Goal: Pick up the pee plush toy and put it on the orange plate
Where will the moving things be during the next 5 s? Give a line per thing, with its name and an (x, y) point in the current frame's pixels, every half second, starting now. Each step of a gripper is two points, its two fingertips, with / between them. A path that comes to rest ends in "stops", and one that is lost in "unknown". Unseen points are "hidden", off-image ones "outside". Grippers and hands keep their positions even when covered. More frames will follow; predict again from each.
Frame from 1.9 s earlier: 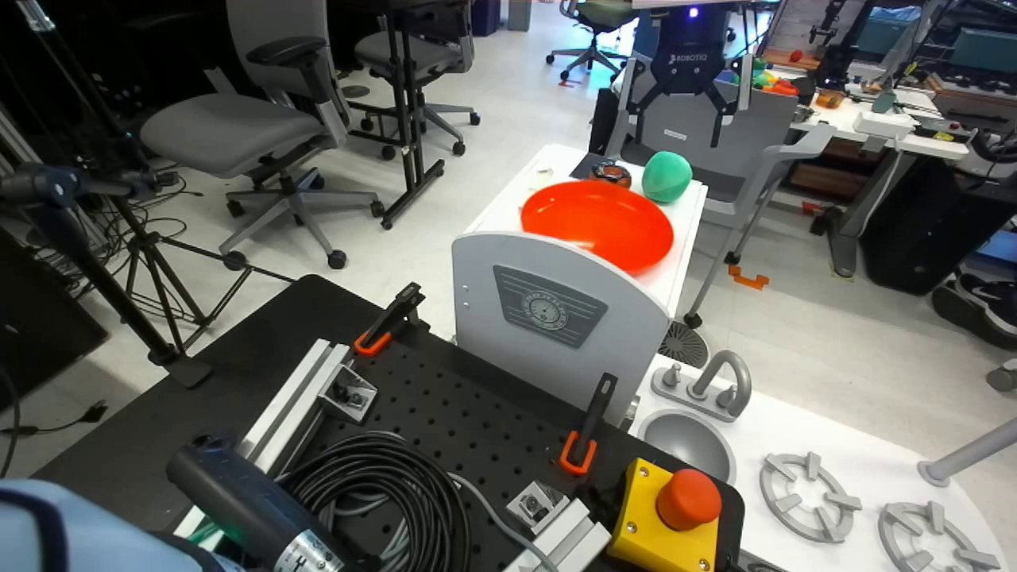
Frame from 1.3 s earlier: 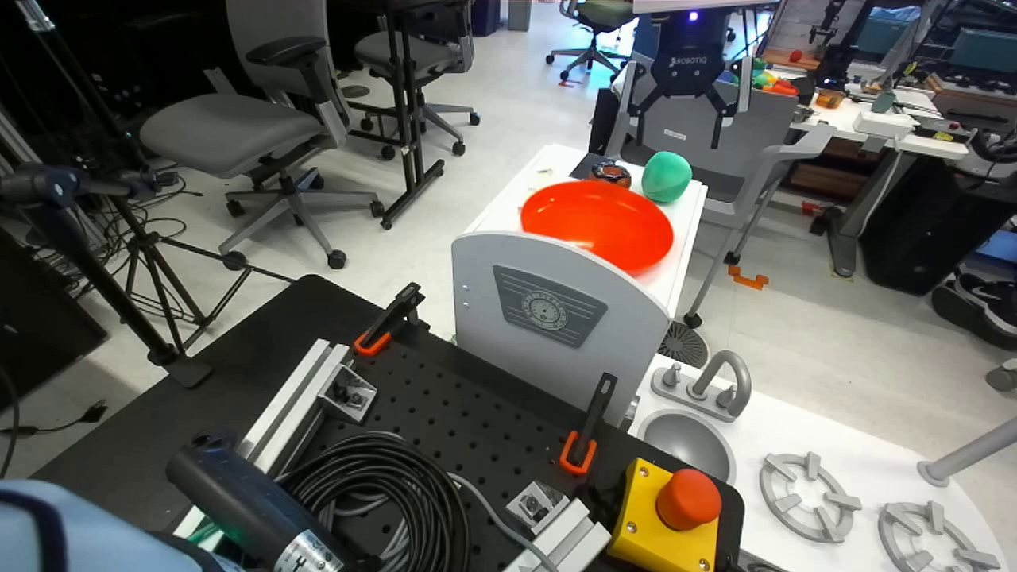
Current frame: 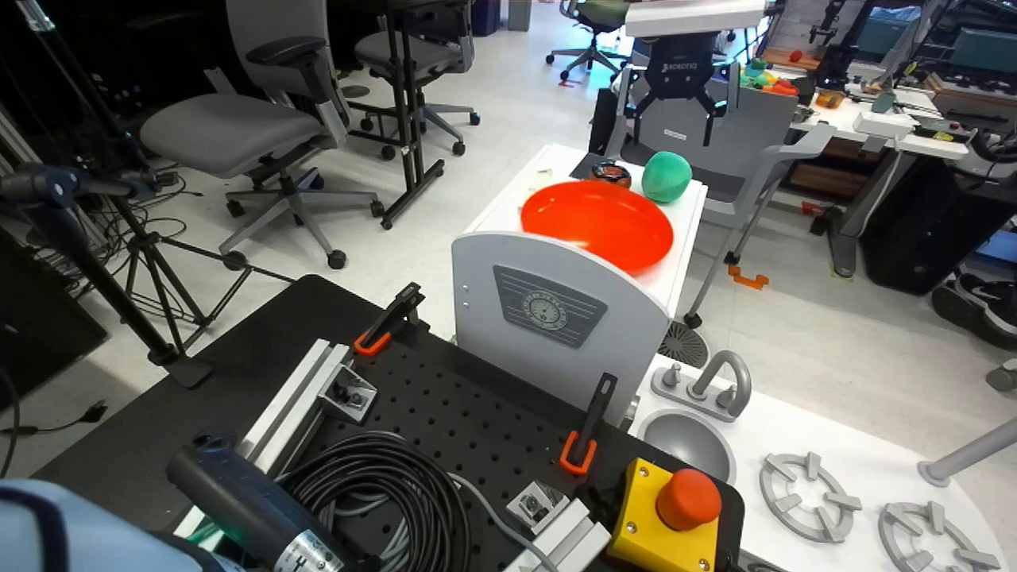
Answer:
gripper: (702, 145)/(639, 146) (688, 162)/(628, 165) (700, 148)/(638, 150) (700, 150)/(636, 152) (696, 155)/(631, 157) (695, 159)/(630, 161) (700, 168)/(634, 169) (698, 173)/(633, 173) (682, 179)/(647, 179) (672, 179)/(657, 179) (672, 179)/(657, 179)

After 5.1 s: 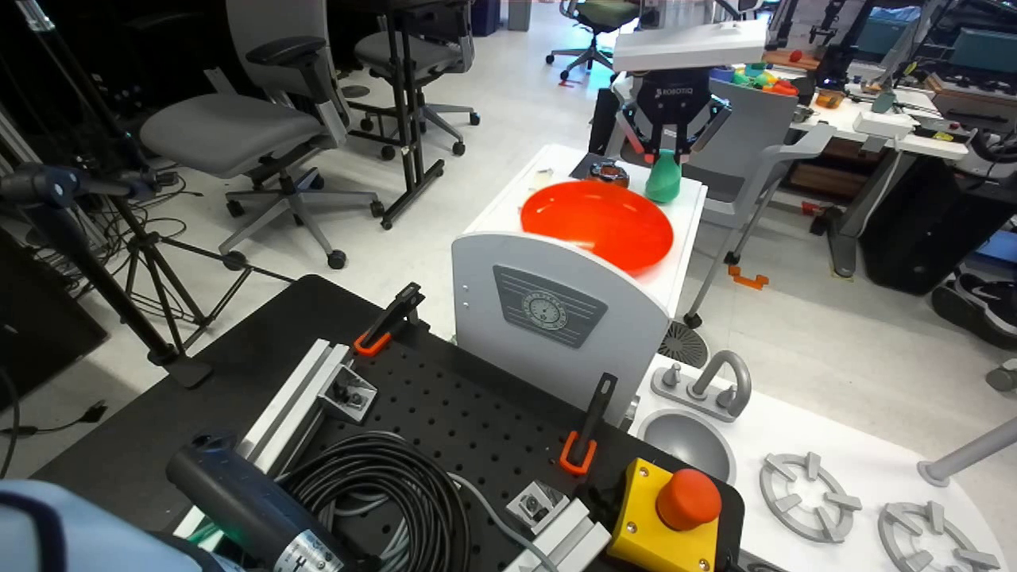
green round plush toy: (664, 178) (666, 169) (667, 159) (667, 149) (665, 137) (660, 139) (657, 148) (653, 152) stops
gripper: (672, 179)/(657, 179) (673, 173)/(658, 173) (675, 161)/(659, 161) (675, 153)/(660, 153) (674, 136)/(658, 136) (669, 141)/(652, 141) (666, 149)/(649, 150) (662, 152)/(645, 154) stops

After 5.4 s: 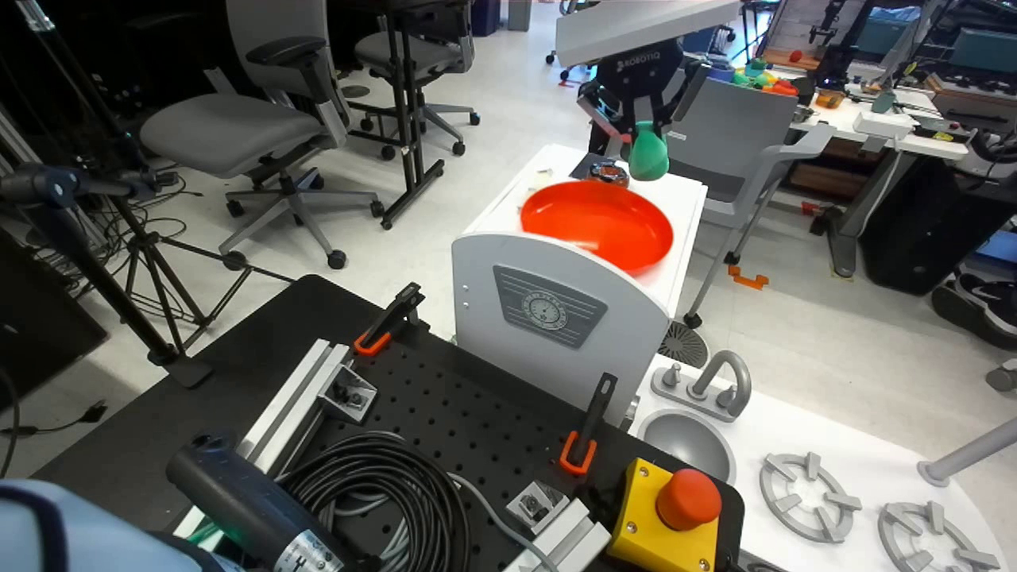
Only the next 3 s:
green round plush toy: (647, 154) (641, 162) (585, 240) (607, 235) stops
gripper: (657, 152)/(640, 155) (672, 149)/(619, 160) (682, 144)/(606, 160) stops

